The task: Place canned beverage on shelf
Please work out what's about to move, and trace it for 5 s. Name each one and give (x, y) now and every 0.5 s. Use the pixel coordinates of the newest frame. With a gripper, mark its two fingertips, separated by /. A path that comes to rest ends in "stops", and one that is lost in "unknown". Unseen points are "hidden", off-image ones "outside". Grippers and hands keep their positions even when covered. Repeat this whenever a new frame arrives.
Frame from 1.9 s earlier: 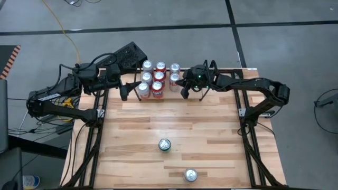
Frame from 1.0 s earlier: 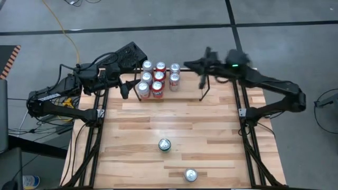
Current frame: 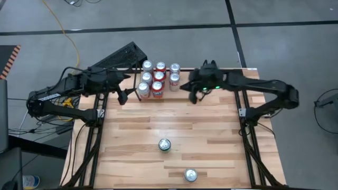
robot's left gripper: (131, 76)/(137, 87) (130, 78)/(135, 89) (130, 78)/(135, 89) (130, 78)/(135, 89) (130, 78)/(135, 89) (131, 76)/(133, 89) (143, 84)/(145, 96) (170, 92)/(168, 104) (170, 90)/(165, 105) (189, 102)/(187, 114) (202, 120)/(194, 125)
robot's right gripper: (181, 87)/(181, 87) (172, 88)/(172, 88) (176, 80)/(176, 80) (180, 82)/(180, 82) (193, 73)/(193, 73) (203, 81)/(202, 78) (202, 98)/(200, 92) (204, 111)/(201, 106) (207, 123)/(203, 117) (215, 139)/(210, 133) (216, 147)/(211, 140)

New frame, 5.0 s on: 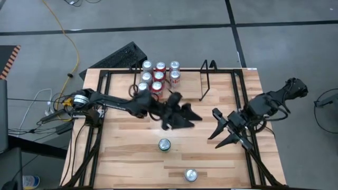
robot's left gripper: (202, 120)/(194, 125) (158, 79)/(150, 93) (117, 67)/(116, 80) (121, 74)/(122, 86) (133, 87)/(136, 96) (138, 96)/(142, 101) (145, 102)/(151, 106) (143, 97)/(146, 106) (127, 91)/(130, 100) (133, 98)/(137, 107) (145, 110)/(149, 119)
robot's right gripper: (216, 147)/(211, 140) (239, 124)/(234, 117) (267, 94)/(263, 87) (256, 91)/(254, 85) (237, 95)/(236, 90) (227, 101)/(227, 96) (227, 104)/(227, 99) (224, 112)/(223, 107) (225, 110)/(224, 105) (224, 110)/(223, 105) (222, 110)/(221, 107)

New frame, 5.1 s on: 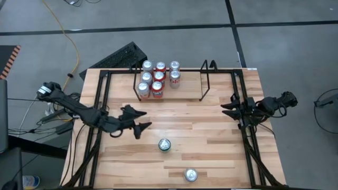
robot's left gripper: (148, 112)/(152, 122) (156, 120)/(158, 131) (134, 109)/(135, 118) (135, 119)/(132, 124) (137, 120)/(134, 121) (135, 115)/(131, 121) (125, 109)/(120, 114) (127, 109)/(123, 114) (126, 106)/(124, 110) (126, 104)/(123, 108) (125, 103)/(123, 107)
robot's right gripper: (222, 110)/(221, 106) (220, 110)/(219, 106) (220, 106)/(220, 103) (220, 106)/(219, 103) (220, 105)/(220, 102) (227, 102)/(226, 98) (233, 93)/(232, 89) (228, 99)/(228, 96) (227, 98)/(227, 95) (224, 104)/(222, 101) (220, 107)/(219, 104)

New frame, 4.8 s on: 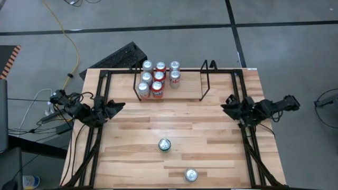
robot's left gripper: (125, 103)/(122, 107) (126, 104)/(123, 107) (127, 104)/(125, 107) (126, 102)/(124, 106) (125, 104)/(121, 109) (123, 107)/(117, 114) (116, 96)/(109, 102) (110, 92)/(105, 98) (114, 96)/(111, 102) (116, 95)/(113, 98) (117, 93)/(114, 96)
robot's right gripper: (225, 109)/(223, 105) (220, 107)/(219, 104) (225, 107)/(223, 104) (226, 112)/(223, 108) (228, 114)/(225, 112) (231, 113)/(226, 108) (237, 106)/(230, 99) (236, 102)/(231, 94) (223, 107)/(219, 101) (224, 103)/(221, 97) (225, 100)/(223, 94)

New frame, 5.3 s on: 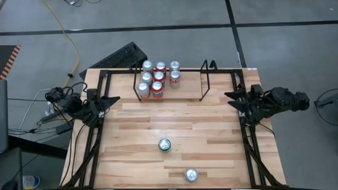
robot's left gripper: (120, 97)/(117, 99) (109, 89)/(105, 94) (108, 86)/(105, 92) (105, 83)/(103, 89) (105, 84)/(103, 89) (106, 87)/(102, 93) (106, 88)/(103, 94) (107, 90)/(103, 96) (108, 90)/(105, 96) (110, 92)/(107, 98) (111, 94)/(109, 99)
robot's right gripper: (228, 101)/(225, 94) (214, 105)/(212, 96) (220, 102)/(217, 92) (216, 94)/(215, 85) (210, 94)/(210, 86) (198, 99)/(198, 89) (181, 119)/(181, 106) (192, 145)/(190, 132) (194, 172)/(192, 158) (193, 178)/(190, 164) (192, 185)/(188, 167)

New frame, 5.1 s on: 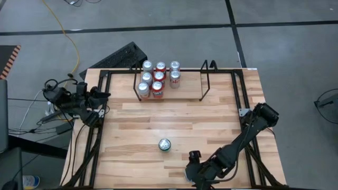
silver soda can: (191, 175) hidden hidden hidden (183, 132) (179, 117) (177, 102) (178, 94) (178, 91) stops
robot's left gripper: (111, 94)/(109, 99) (111, 94)/(109, 100) (111, 94)/(109, 100) (112, 95)/(110, 100) (112, 95)/(110, 100) (112, 94)/(110, 100) (111, 91)/(110, 96) (110, 88)/(110, 93) stops
robot's right gripper: (192, 185)/(188, 167) (192, 186)/(188, 169) (190, 176)/(191, 164) (186, 164)/(187, 154) (183, 145)/(184, 135) (180, 122)/(181, 113) (179, 98)/(181, 90) (177, 93)/(179, 85) (176, 95)/(177, 86) (175, 92)/(177, 83) (175, 92)/(177, 82)

